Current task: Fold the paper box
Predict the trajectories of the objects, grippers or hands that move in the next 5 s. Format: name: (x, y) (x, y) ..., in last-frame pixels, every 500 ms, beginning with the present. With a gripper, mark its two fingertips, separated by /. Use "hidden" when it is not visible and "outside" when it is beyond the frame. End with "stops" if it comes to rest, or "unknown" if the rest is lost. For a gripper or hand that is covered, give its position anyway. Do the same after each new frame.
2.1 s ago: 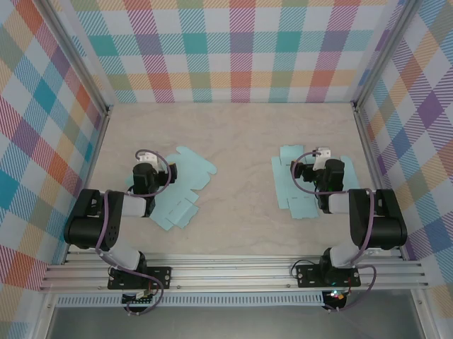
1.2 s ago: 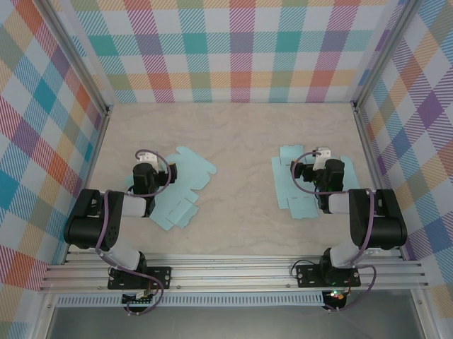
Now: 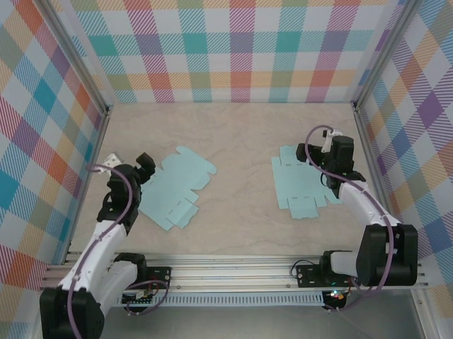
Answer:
light blue paper box blank: (173, 186) (173, 186) (173, 186) (175, 184) (177, 181) (180, 176) (183, 171) (183, 171) (184, 170) (185, 168) (187, 163)
robot's left gripper: (122, 173)/(142, 157) (134, 221)/(148, 199) (147, 222)/(157, 206) (150, 218)/(158, 207) (150, 217)/(156, 209) (156, 196)/(160, 190) (153, 201)/(160, 190) (155, 205)/(163, 192) (161, 197)/(168, 187) (162, 196)/(166, 190) (162, 185)/(163, 184)
robot's right gripper: (302, 147)/(325, 151) (290, 166)/(314, 170) (288, 163)/(311, 168) (273, 160)/(296, 163) (224, 163)/(244, 161) (221, 165)/(240, 163) (216, 157)/(235, 155) (206, 155)/(223, 153) (204, 158)/(220, 156) stops

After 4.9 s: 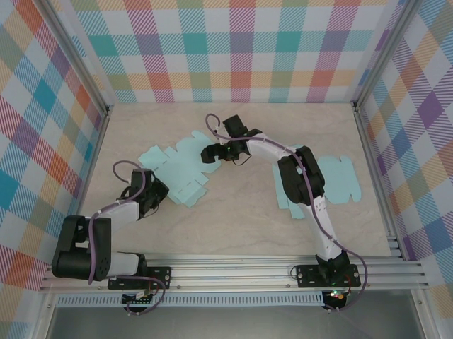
light blue paper box blank: (185, 167) (197, 146) (207, 145) (216, 156) (226, 167) (235, 174) (240, 175) (239, 172) (237, 174) (236, 179) (234, 183)
robot's left gripper: (163, 190)/(164, 189) (164, 157)/(164, 157) (190, 135)/(190, 135) (186, 135)/(186, 136) (204, 143)/(204, 144) (217, 150)/(217, 150) (223, 151)/(223, 151) (224, 145)/(224, 146) (223, 149)/(223, 149) (224, 158)/(224, 158) (224, 160)/(224, 160)
robot's right gripper: (203, 160)/(220, 158) (211, 155)/(230, 150) (235, 149)/(256, 136) (255, 151)/(278, 134) (265, 140)/(286, 132) (268, 133)/(284, 135) (256, 134)/(266, 138) (246, 135)/(255, 139) (244, 140)/(249, 144) (247, 154)/(253, 159) (268, 153)/(275, 158)

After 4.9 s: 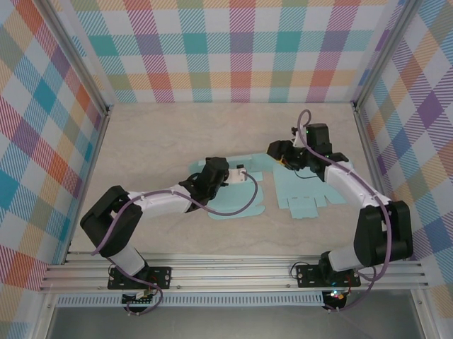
light blue paper box blank: (234, 183) (233, 182) (232, 182) (233, 180) (235, 179) (236, 179) (234, 177) (234, 172) stops
robot's left gripper: (223, 160)/(223, 160) (222, 160)/(222, 160) (218, 158)/(219, 158) (218, 157)/(218, 157) (219, 155)/(219, 155) (219, 154)/(219, 154) (218, 153)/(218, 153) (221, 149)/(221, 149) (226, 148)/(226, 148) stops
robot's right gripper: (266, 151)/(273, 157) (267, 176)/(273, 179) (257, 172)/(264, 175) (255, 170)/(260, 172) (252, 167)/(257, 170) (254, 164)/(259, 167) (250, 163)/(253, 166) (249, 162)/(254, 165) (258, 164)/(263, 168) (275, 156)/(280, 160) (276, 136)/(281, 139)

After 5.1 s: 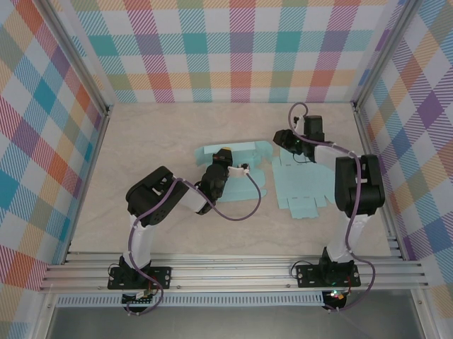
light blue paper box blank: (236, 170) (235, 171) (234, 171) (234, 171) (234, 171) (234, 170) (234, 169) (236, 172) (238, 176) (240, 180) (242, 184)
robot's left gripper: (228, 148)/(228, 149) (227, 150)/(227, 150) (227, 150)/(227, 150) (227, 150)/(227, 150) (227, 150)/(227, 150) (227, 150)/(227, 150) (227, 150)/(227, 150) (230, 151)/(230, 152) (200, 137)/(221, 151) (165, 150)/(193, 149) (183, 166)/(209, 162)
robot's right gripper: (274, 138)/(279, 141) (266, 148)/(271, 150) (262, 155)/(268, 156) (258, 157)/(266, 158) (252, 159)/(260, 158) (250, 156)/(259, 155) (251, 152)/(253, 152) (254, 156)/(255, 156) (259, 157)/(259, 157) (261, 163)/(262, 163) (262, 170)/(262, 170)

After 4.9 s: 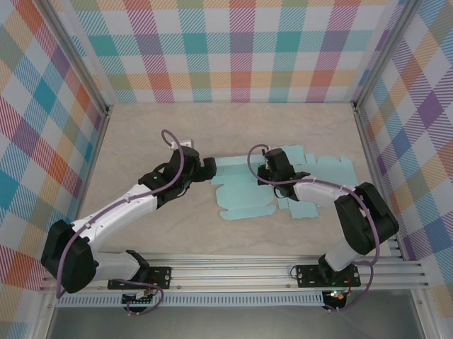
light blue paper box blank: (242, 184) (242, 184) (241, 184) (237, 183) (235, 183) (233, 184) (231, 185) (230, 187) (228, 189) stops
robot's left gripper: (183, 165)/(208, 162) (185, 164)/(210, 161) (190, 165)/(213, 161) (196, 171)/(217, 164) (181, 184)/(201, 175) (197, 190)/(211, 183) (202, 181)/(211, 176) (206, 178)/(211, 175) (187, 187)/(205, 177) (195, 188)/(208, 182) (199, 183)/(208, 180)
robot's right gripper: (262, 170)/(263, 170) (261, 171)/(261, 171) (260, 171)/(261, 171) (256, 172)/(257, 172) (256, 172)/(257, 172) (254, 173)/(254, 173) (253, 173)/(253, 173) (250, 175)/(250, 175) stops

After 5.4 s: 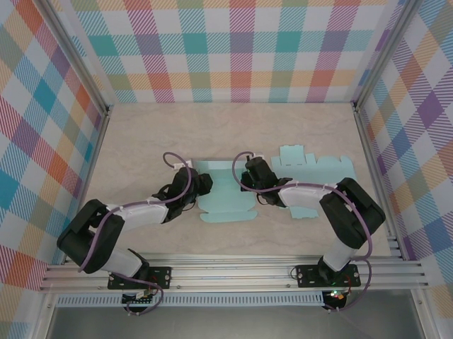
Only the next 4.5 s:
robot's left gripper: (203, 180)/(208, 178) (207, 179)/(214, 177) (193, 178)/(205, 175) (155, 170)/(170, 163) (159, 171)/(170, 166) (180, 172)/(189, 169) (190, 176)/(199, 174) (192, 177)/(203, 178) (200, 172)/(210, 175) (198, 169)/(204, 171)

